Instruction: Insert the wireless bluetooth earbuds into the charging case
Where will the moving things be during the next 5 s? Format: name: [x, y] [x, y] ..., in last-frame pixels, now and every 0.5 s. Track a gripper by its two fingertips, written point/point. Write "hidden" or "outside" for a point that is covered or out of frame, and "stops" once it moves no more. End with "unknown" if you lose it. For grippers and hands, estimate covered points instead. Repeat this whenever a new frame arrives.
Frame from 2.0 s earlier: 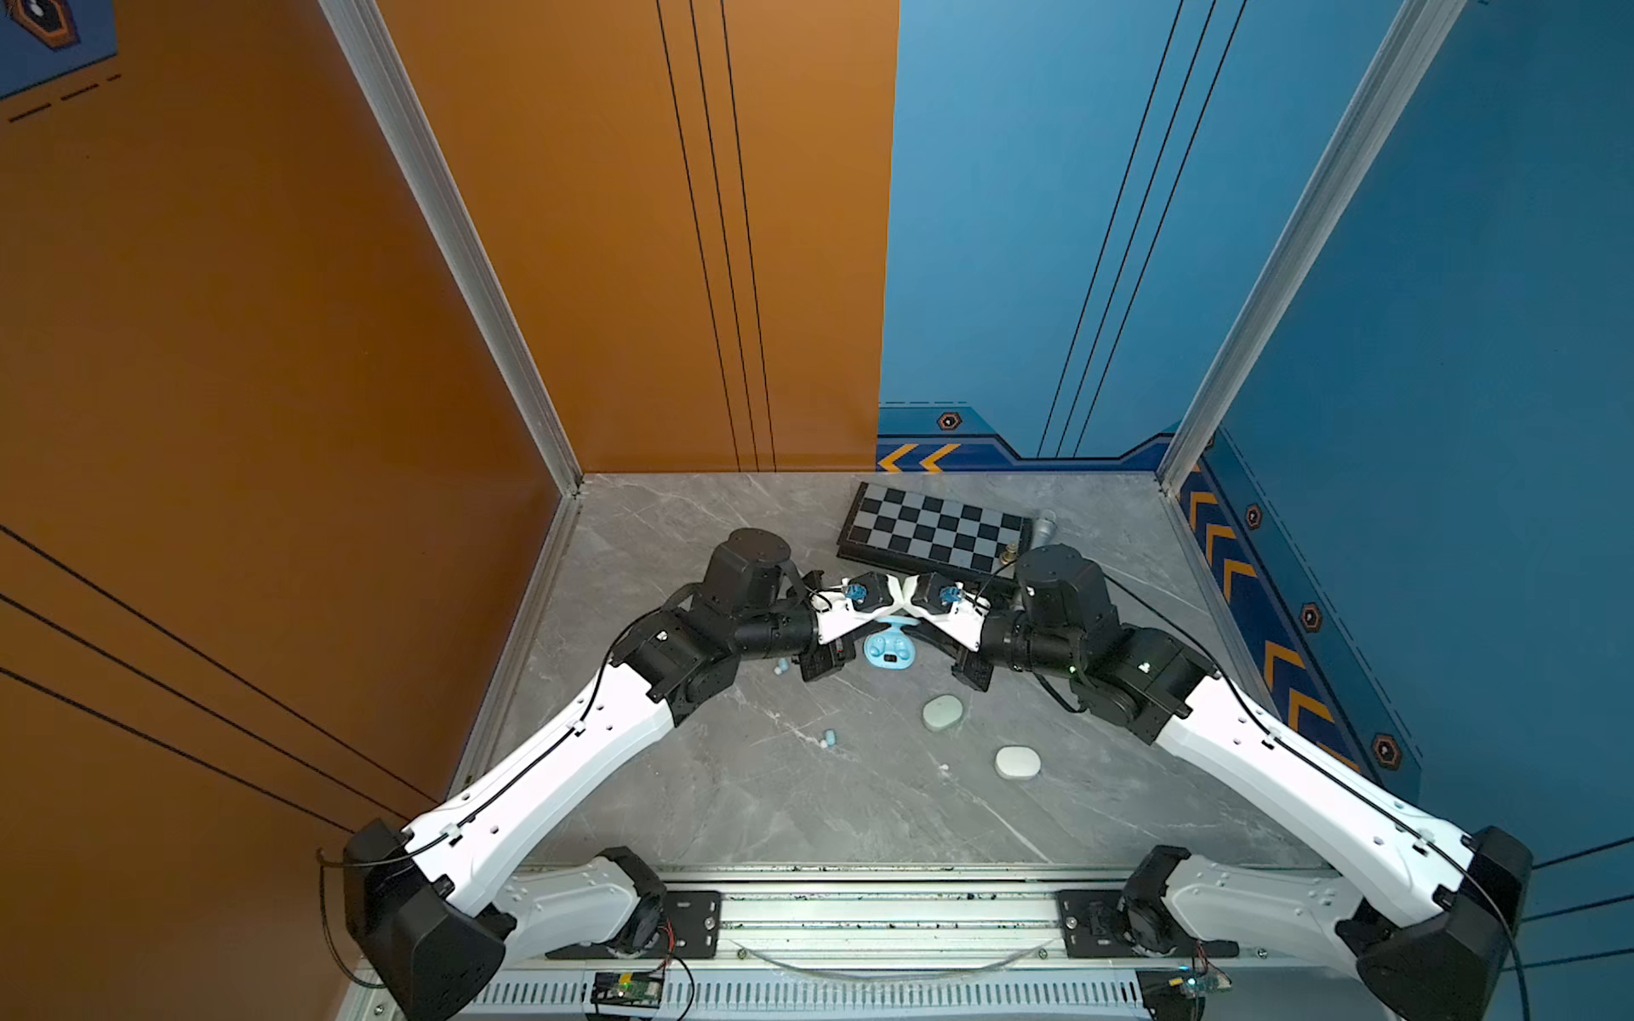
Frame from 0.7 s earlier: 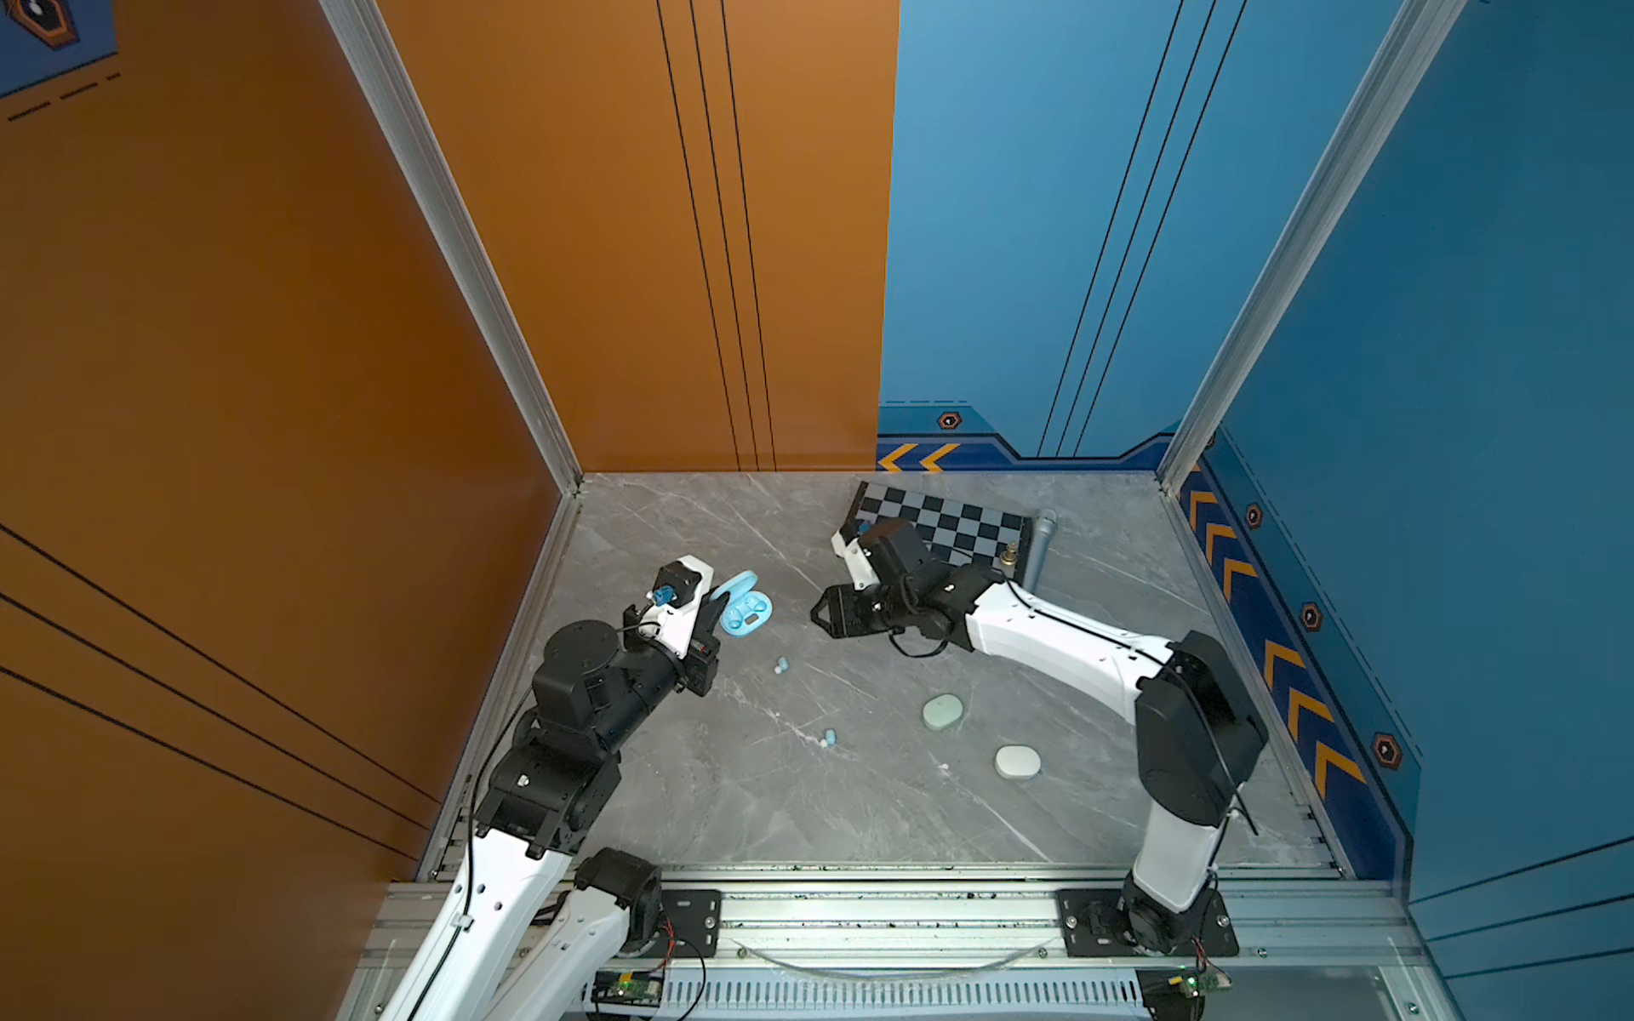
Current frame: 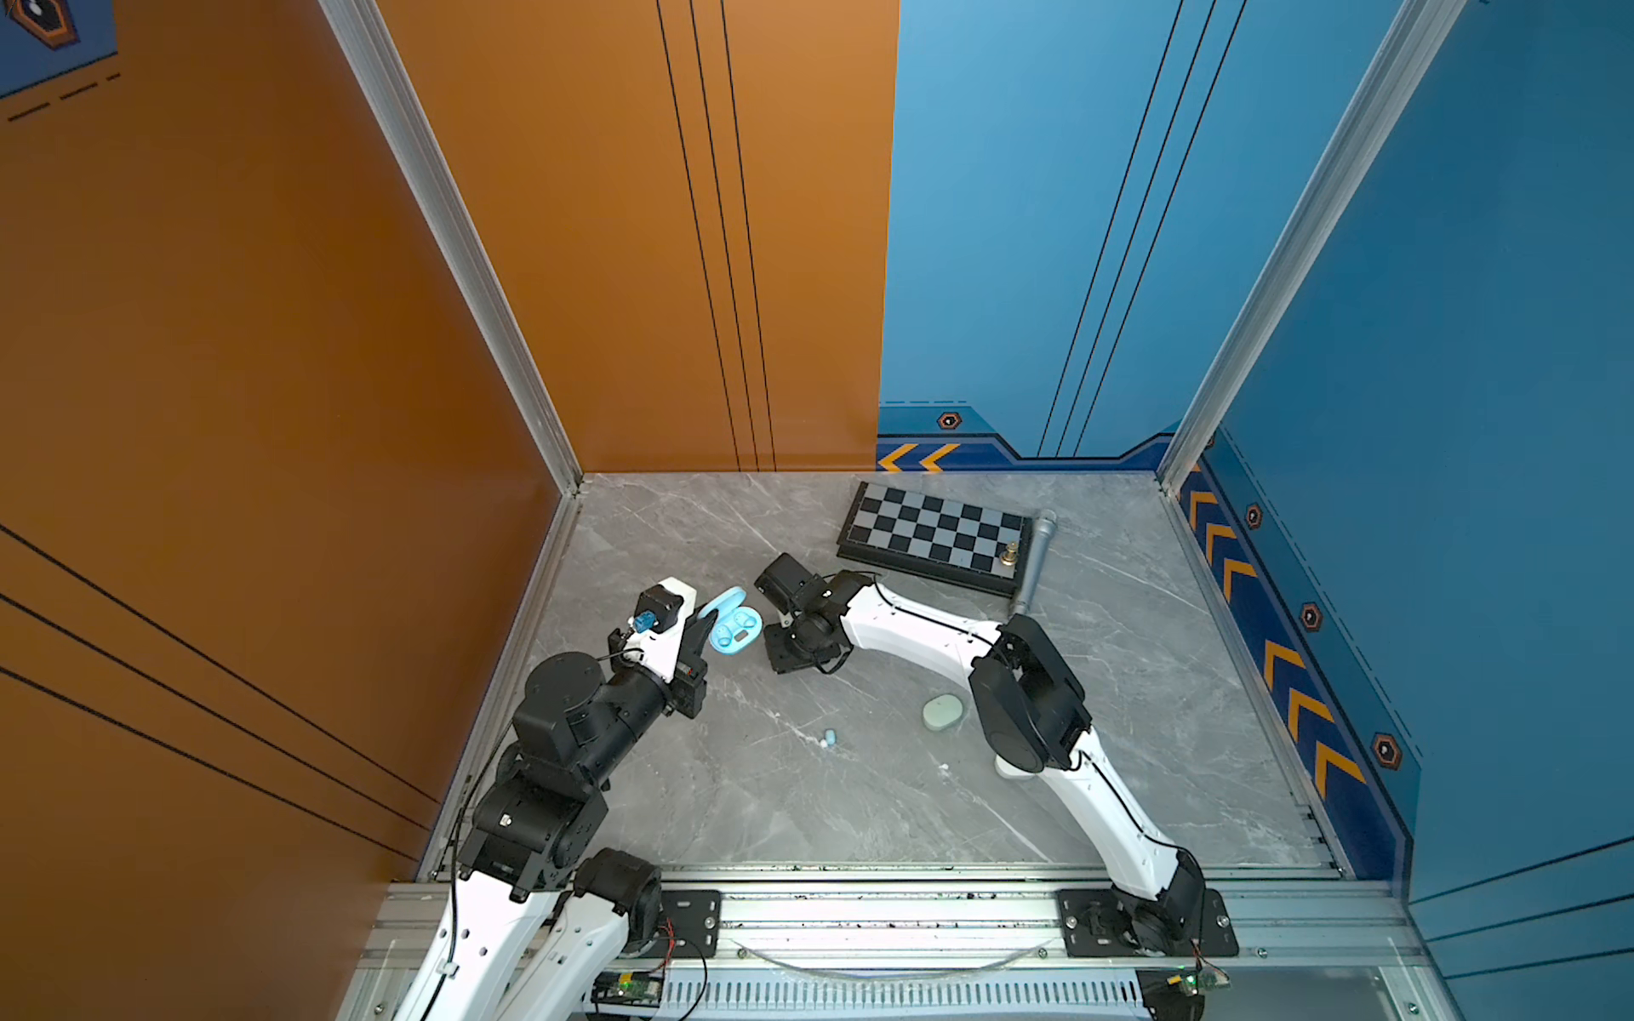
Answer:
light blue charging case: [730, 620] [733, 628] [738, 630] [758, 627] [794, 622] [815, 618] [825, 616] [835, 613] [833, 609] [809, 592] [769, 595]
small blue earbud: hidden hidden hidden [845, 648] [860, 625] [854, 615] [843, 614] [832, 613] [830, 613] [807, 602] [767, 608]
robot's left gripper: [710, 610]/[715, 613] [711, 614]/[716, 617] [718, 616]/[723, 620] [737, 611]/[742, 614] [779, 610]/[783, 613] [811, 601]/[815, 604] [821, 592]/[824, 595] [823, 591]/[827, 594] [821, 589]/[826, 592] [811, 582]/[816, 585] [746, 585]/[751, 587]
robot's right gripper: [775, 662]/[795, 658] [778, 661]/[790, 658] [781, 661]/[788, 659] [828, 649]/[835, 648] [863, 611]/[869, 611] [844, 610]/[849, 610] [832, 604]/[837, 603] [829, 602]/[835, 602] [826, 602]/[840, 602] [840, 599]/[856, 598] [840, 703]/[854, 689]

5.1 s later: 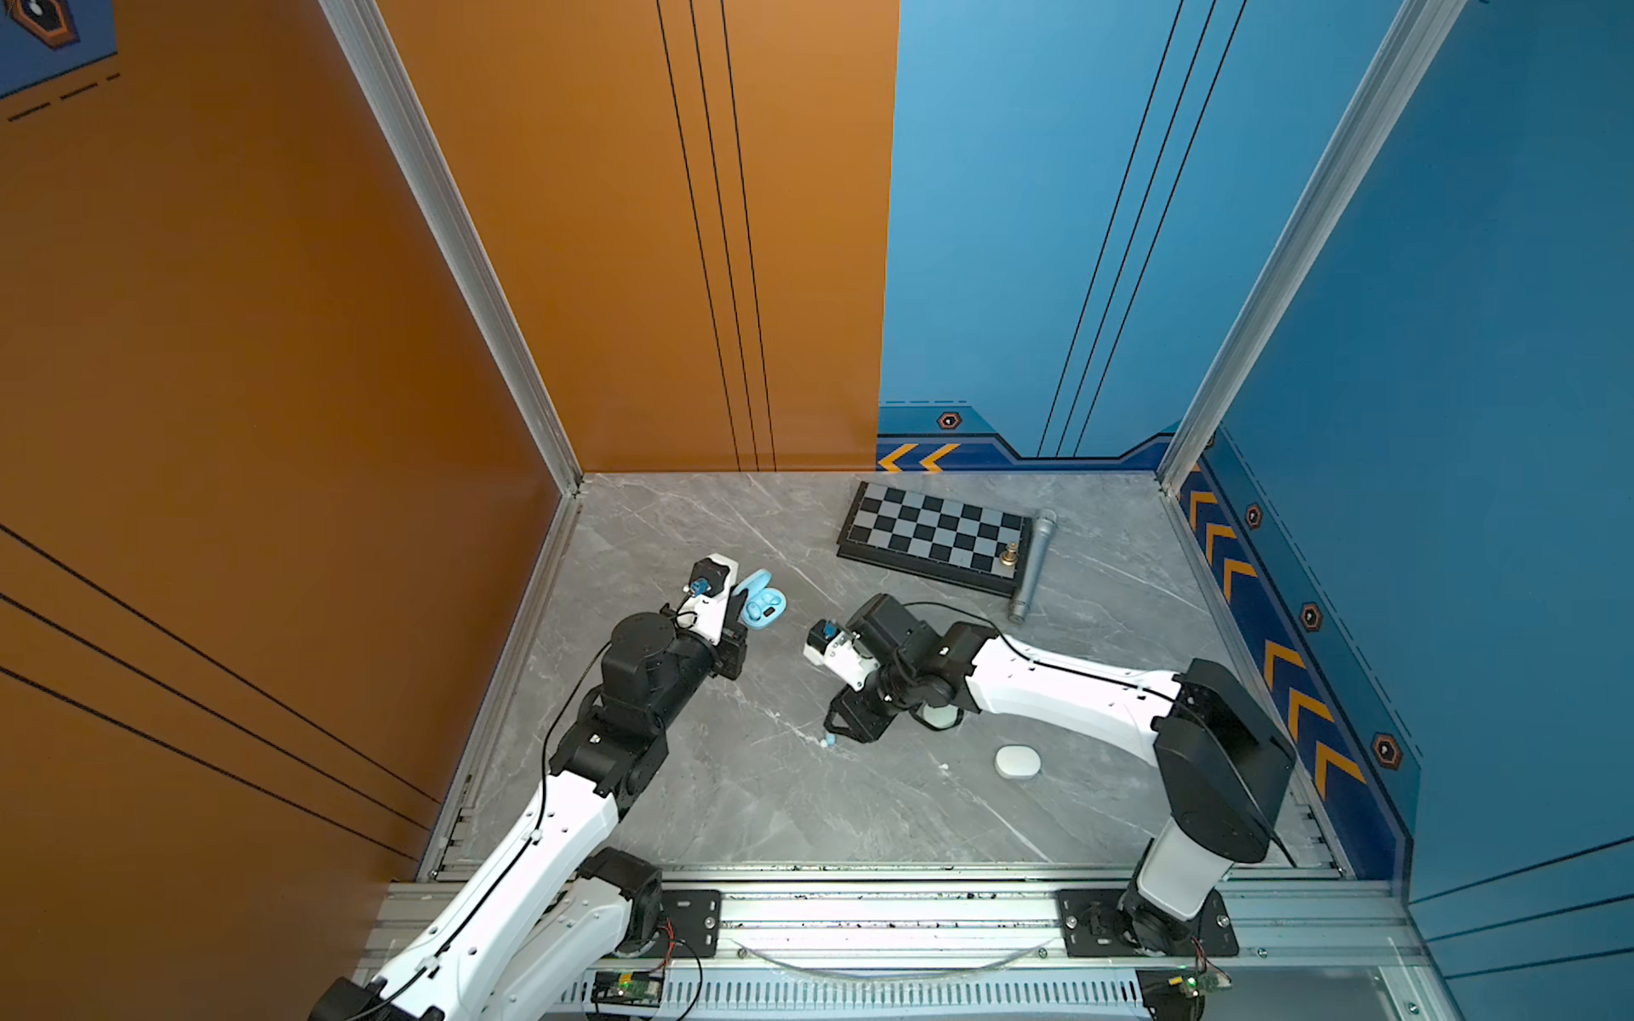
light blue charging case: [761, 600] [745, 613] [745, 615] [749, 612] [750, 610] [748, 607] [750, 607] [753, 607] [786, 618] [819, 620] [827, 620]
small blue earbud: [758, 613] [743, 625] [743, 628] [746, 625] [748, 622] [745, 620] [747, 620] [750, 620] [783, 630] [816, 631] [824, 630]
robot's left gripper: [739, 591]/[744, 593] [723, 604]/[728, 606] [723, 606]/[729, 608] [725, 601]/[730, 603] [727, 600]/[732, 602] [725, 598]/[730, 600] [725, 595]/[731, 598] [727, 596]/[732, 598] [760, 603]/[764, 606] [806, 605]/[810, 609] [812, 605]/[816, 609]
robot's right gripper: [828, 726]/[844, 709] [811, 740]/[828, 714] [821, 748]/[837, 720] [850, 719]/[868, 695] [846, 703]/[862, 684] [848, 715]/[857, 687] [836, 710]/[841, 689] [835, 702]/[837, 694] [883, 658]/[889, 655] [922, 652]/[931, 651] [921, 653]/[940, 651]

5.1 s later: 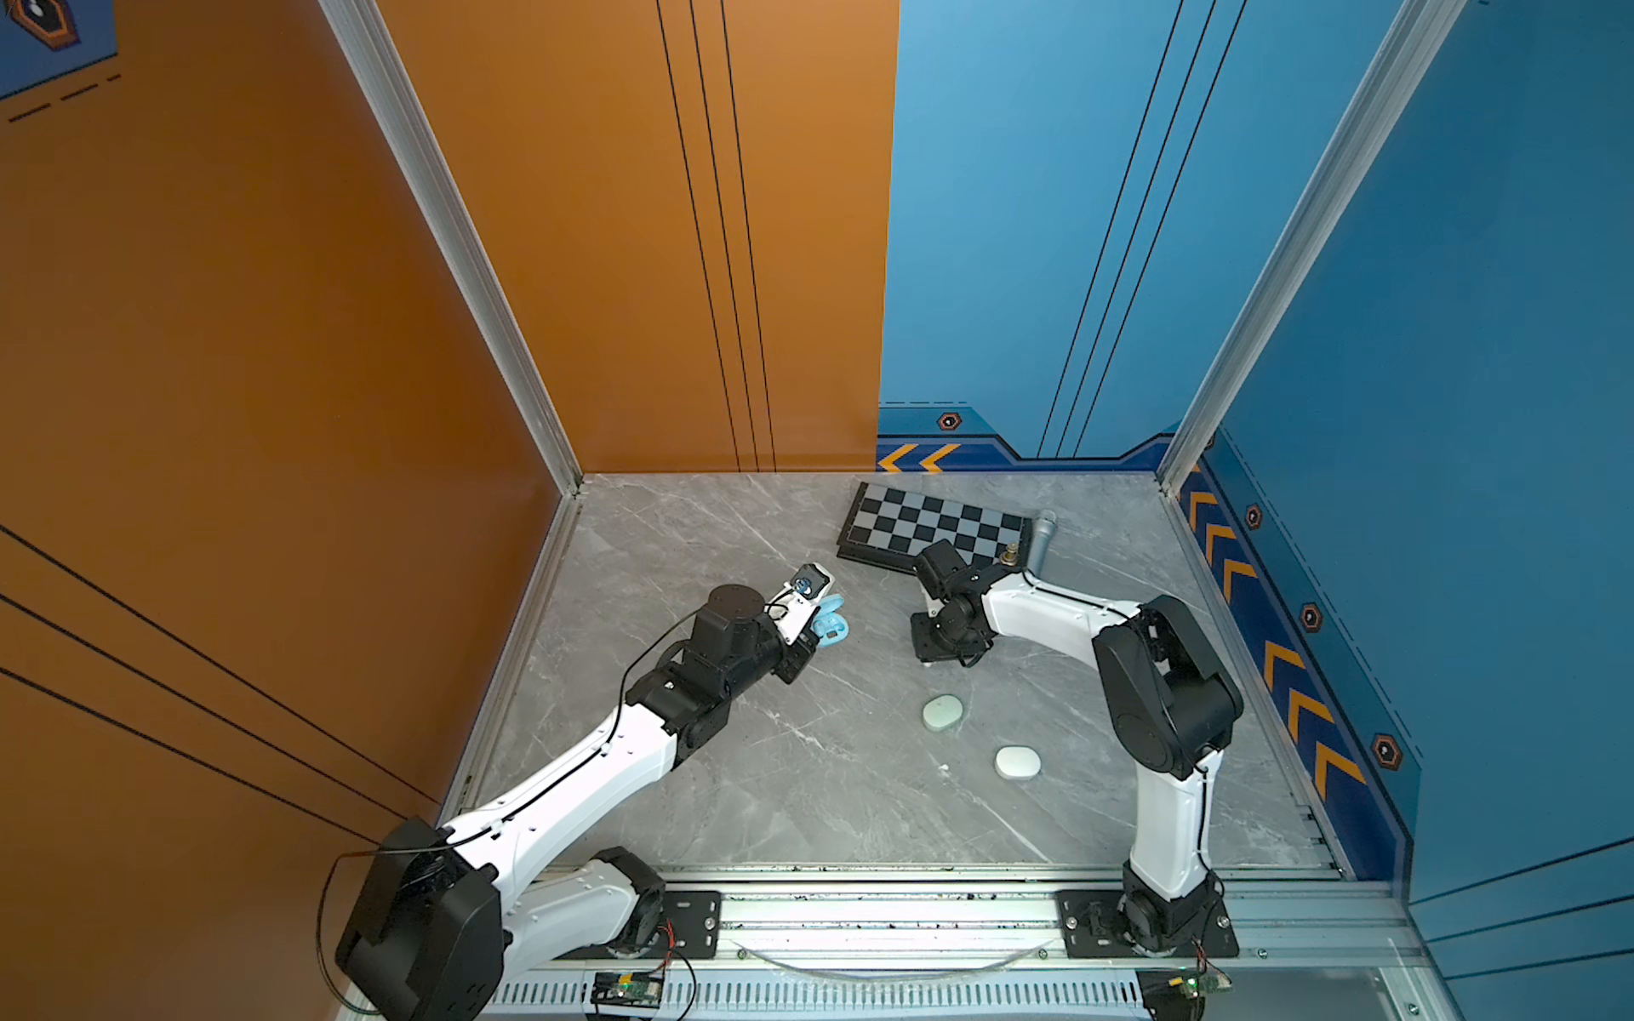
light blue charging case: [827, 620] [830, 618] [831, 618] [832, 618] [832, 618] [834, 619] [850, 626] [872, 632] stops
small blue earbud: [825, 630] [827, 630] [828, 630] [829, 630] [830, 630] [832, 631] [846, 637] [865, 641] stops
small blue earbud: hidden [928, 662] [930, 665] [933, 667] [935, 668] [937, 666] [928, 650] [908, 627] [898, 629] stops
robot's left gripper: [813, 605]/[817, 609] [817, 605]/[821, 609] [818, 605]/[821, 609] [817, 603]/[821, 607] [817, 602]/[820, 605] [816, 602]/[820, 606] [839, 612]/[842, 616] [862, 616]/[864, 620] stops
robot's right gripper: [922, 652]/[942, 651] [929, 649]/[943, 649] [934, 656]/[951, 658] [931, 664]/[946, 666] [933, 661]/[947, 663] [939, 660]/[946, 661] [935, 651]/[941, 652] [909, 613]/[915, 615] [897, 624]/[903, 625] stops

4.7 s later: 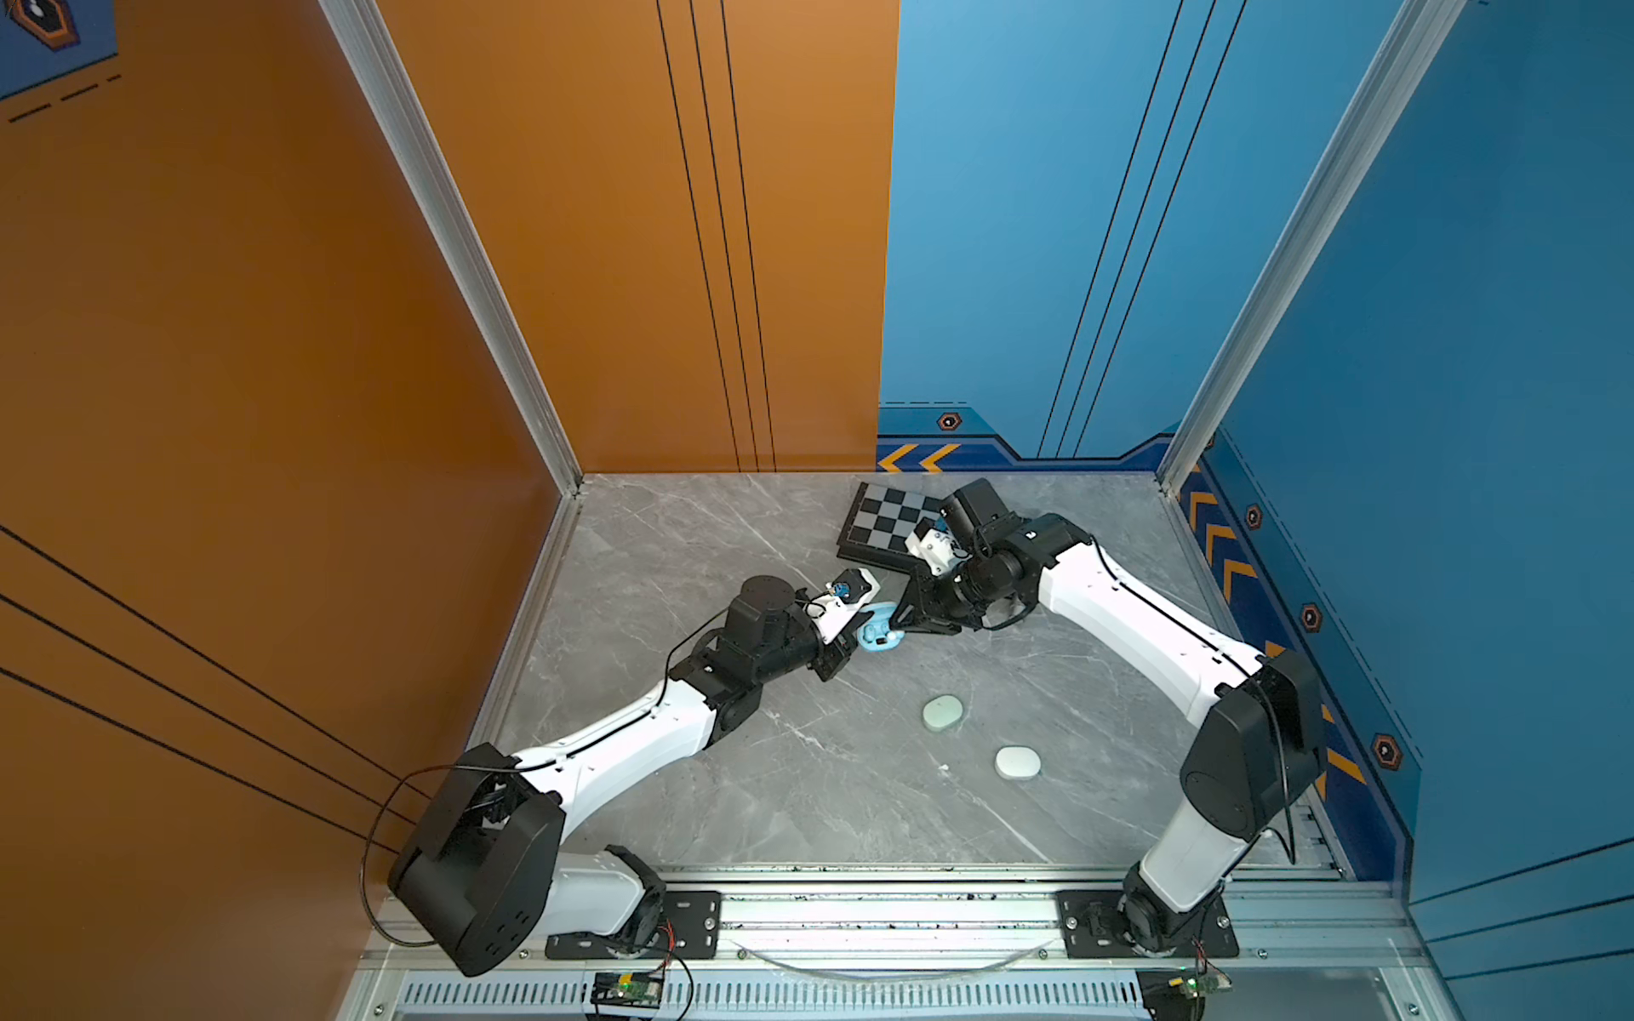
light blue charging case: [878, 628] [880, 628] [881, 628] [875, 629] [864, 623] [853, 619] [842, 626] stops
small blue earbud: [871, 638] [872, 638] [873, 638] [869, 640] [860, 633] [848, 629] [837, 637] stops
small blue earbud: [888, 630] [890, 630] [893, 629] [935, 694] [973, 775] [983, 812] [983, 812] [983, 812] [987, 812] [993, 814] [963, 779]
robot's left gripper: [868, 610]/[871, 614] [868, 609]/[871, 613] [868, 609]/[871, 613] [863, 614]/[866, 618] [854, 610]/[857, 613] [835, 604]/[839, 607] [825, 609]/[828, 612] stops
robot's right gripper: [891, 625]/[901, 627] [890, 624]/[902, 627] [893, 624]/[901, 626] [896, 623]/[905, 626] [920, 634]/[930, 636] [952, 719]/[967, 716] [955, 803]/[989, 790] [964, 817]/[997, 804] [976, 814]/[995, 805] [985, 808]/[989, 805] [954, 772]/[957, 770]

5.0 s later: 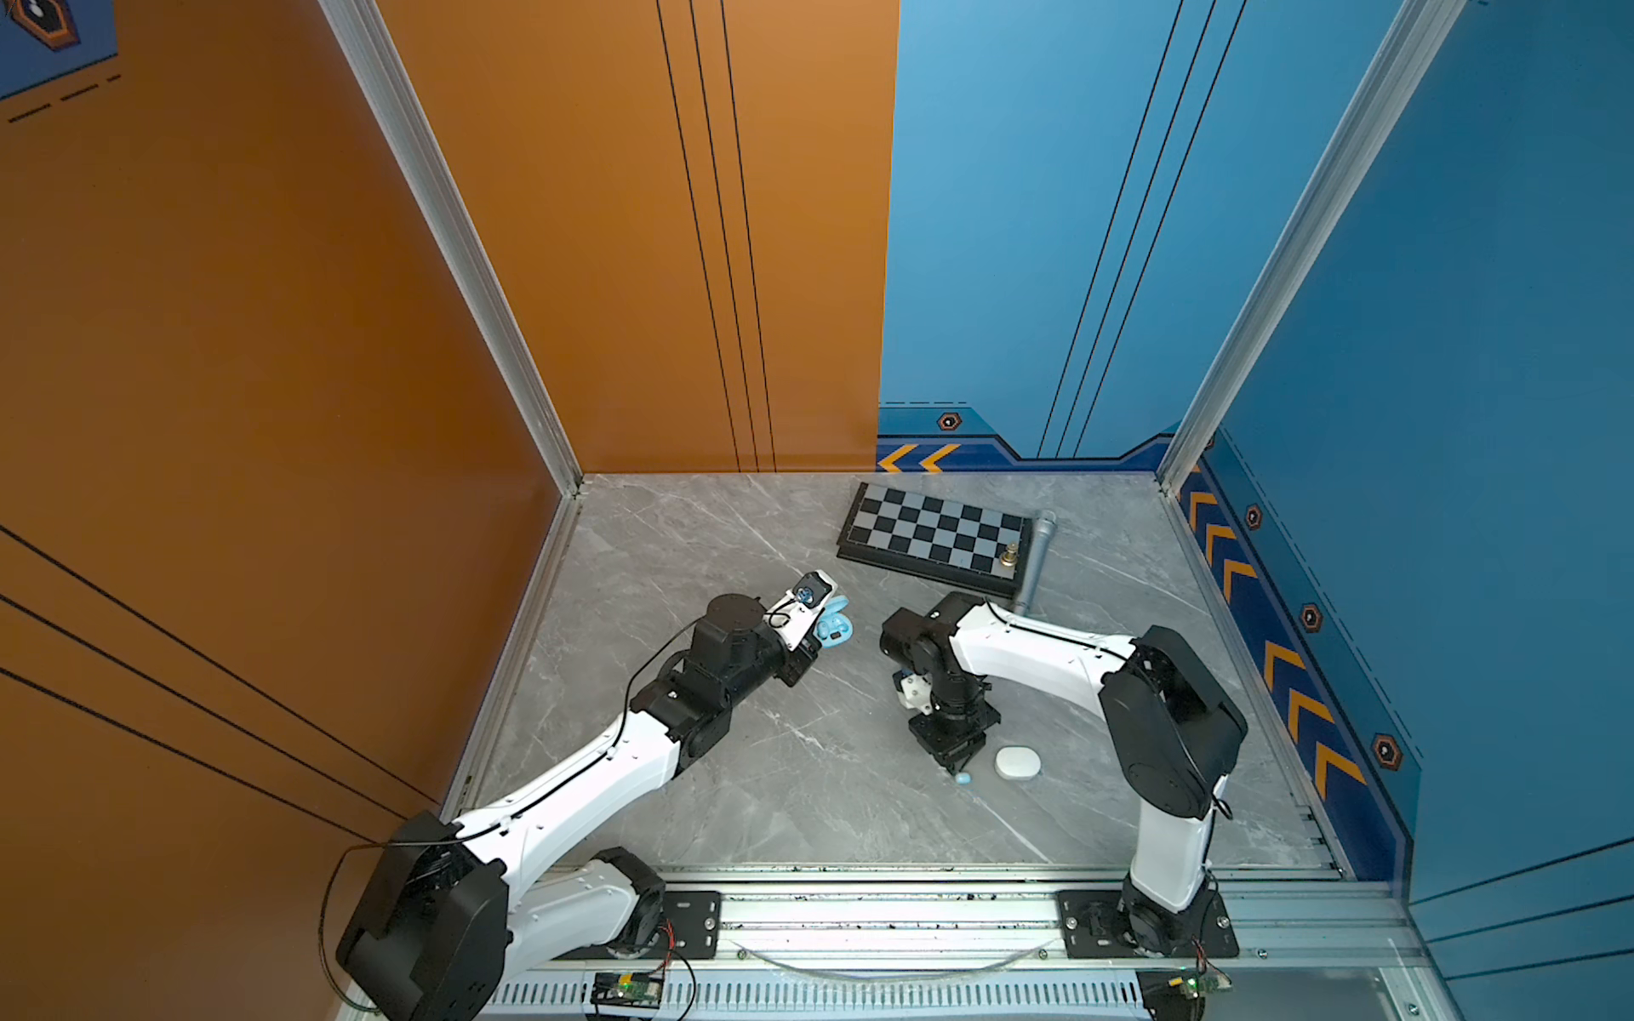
light blue charging case: [832, 623] [802, 595] [768, 595] [768, 604] [771, 605] [776, 607] [777, 607] [781, 607] [786, 610] [794, 610] [837, 612]
small blue earbud: [827, 633] [797, 607] [764, 607] [766, 615] [768, 615] [773, 618] [774, 618] [779, 618] [784, 620] [789, 620] [832, 623]
small blue earbud: [963, 779] hidden hidden [886, 669] [886, 669] [886, 669] [886, 676] hidden [883, 684] [881, 687] [894, 653]
robot's left gripper: [815, 605]/[819, 609] [780, 580]/[785, 583] [744, 586]/[749, 589] [745, 591]/[750, 594] [747, 590]/[752, 593] [757, 593]/[761, 596] [759, 594]/[763, 598] [761, 594]/[766, 597] [767, 596]/[771, 599] [774, 595]/[779, 599] [824, 608]/[828, 612]
robot's right gripper: [954, 772]/[957, 770] [926, 688]/[929, 686] [896, 673]/[902, 665] [878, 662]/[897, 644] [871, 640]/[894, 632] [870, 666]/[889, 652] [871, 677]/[884, 664] [877, 682]/[893, 669] [878, 679]/[893, 670] [880, 678]/[886, 675] [903, 635]/[909, 634]

